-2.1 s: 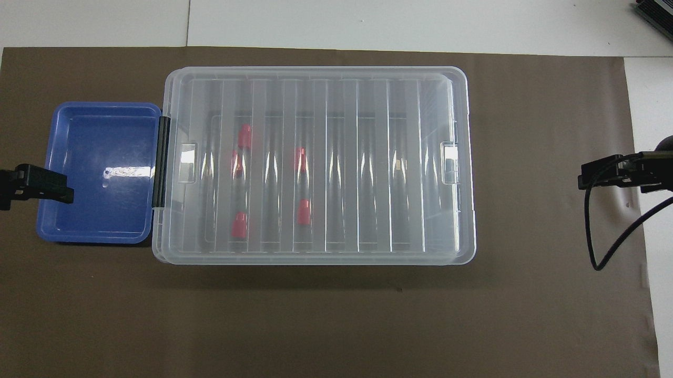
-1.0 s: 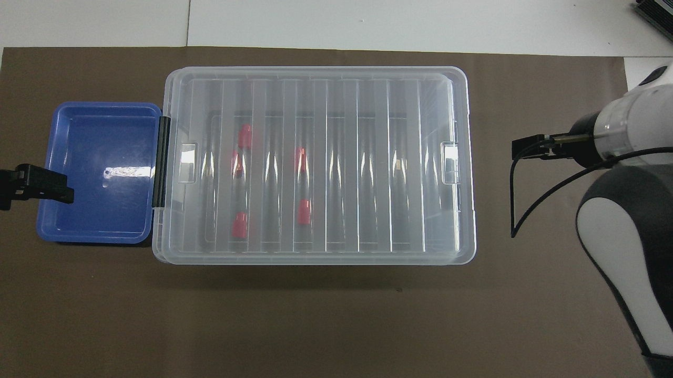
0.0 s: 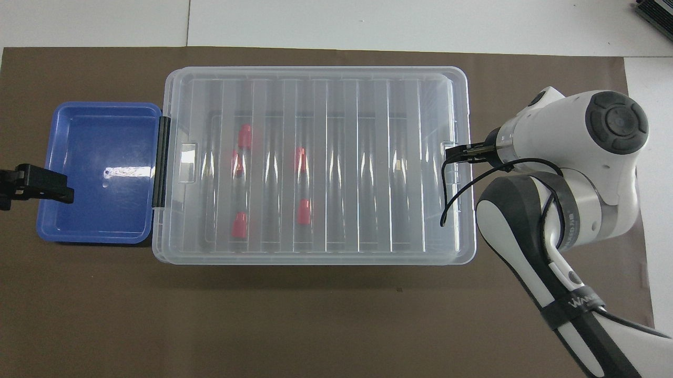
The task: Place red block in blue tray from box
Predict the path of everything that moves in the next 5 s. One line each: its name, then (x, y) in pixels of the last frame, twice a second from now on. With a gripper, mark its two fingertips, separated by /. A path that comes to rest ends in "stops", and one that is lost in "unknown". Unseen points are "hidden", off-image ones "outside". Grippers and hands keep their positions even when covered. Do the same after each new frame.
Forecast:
clear plastic lid: (317, 165) (332, 166) (364, 167) (392, 168) (416, 168) (435, 168) (444, 169) stops
robot's left gripper: (66, 195)/(6, 203) (66, 195)/(6, 203) (67, 195)/(7, 202) (74, 186)/(14, 197) (113, 163)/(55, 180) (194, 156)/(144, 177) (239, 148)/(197, 165) (245, 148)/(205, 159) (252, 155)/(215, 164) (253, 162)/(217, 171) (253, 165)/(218, 173)
robot's right gripper: (497, 153)/(455, 157) (515, 153)/(473, 158) (549, 156)/(507, 162) (573, 161)/(530, 165) (603, 165)/(561, 171) (621, 168)/(578, 174) (629, 169)/(586, 176) (642, 168)/(596, 175) (672, 176)/(617, 175) outside/(628, 192) (663, 195)/(604, 191)

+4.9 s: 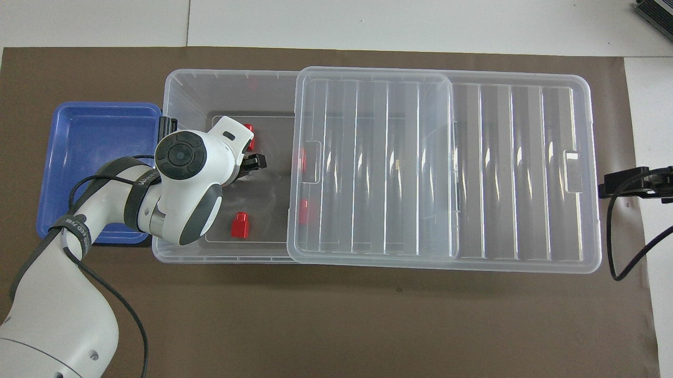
red block: hidden hidden hidden hidden hidden hidden (130, 144) (66, 145) (19, 141) (63, 147) (90, 158)
robot's left gripper: (253, 164)/(217, 172) (253, 167)/(220, 175) (243, 168)/(231, 172) (243, 168)/(230, 171) (246, 169)/(232, 173) (224, 173)/(208, 177) (181, 165)/(163, 170) (70, 167)/(49, 170) (20, 163)/outside (71, 162)/(55, 162) (98, 169)/(84, 170)
robot's right gripper: (663, 195)/(604, 191) (666, 195)/(606, 191) outside/(614, 191) (666, 189)/(606, 186) (665, 189)/(605, 186) (664, 188)/(605, 184) (664, 185)/(604, 182) (664, 183)/(605, 179) (667, 167)/(635, 169) (626, 155)/(626, 155) (595, 150)/(594, 150)

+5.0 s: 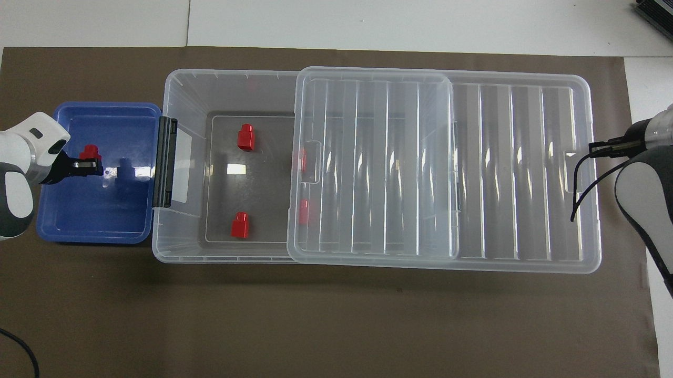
clear plastic lid: (444, 169) (414, 167) (378, 165) (344, 165) (332, 165) (321, 165) (316, 165) stops
red block: (89, 158) (96, 162) (100, 165) stops
robot's left gripper: (97, 169)/(83, 170) (105, 174)/(92, 175) (108, 175)/(94, 176) (119, 175)/(82, 179) (77, 167)/(32, 171) (18, 179)/outside (19, 207)/outside (51, 207)/outside (57, 199)/outside (62, 183)/(3, 187) (73, 184)/(14, 187)
robot's right gripper: (597, 151)/(597, 151) (564, 146)/(564, 146) (528, 142)/(527, 142) (492, 140)/(492, 140) (484, 141)/(484, 141) (475, 140)/(474, 140) (470, 141)/(470, 141) (505, 142)/(505, 143) (590, 166)/(574, 165) (641, 183)/(586, 178) (636, 182)/(580, 177)

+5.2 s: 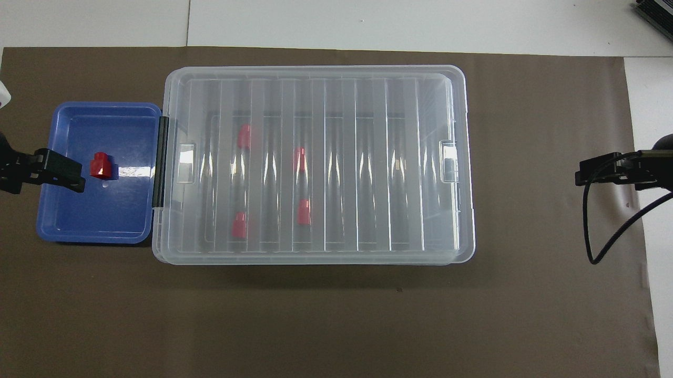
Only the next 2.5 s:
robot's left gripper: (77, 185)/(17, 187) (83, 187)/(26, 193) (65, 189)/(5, 195) stops

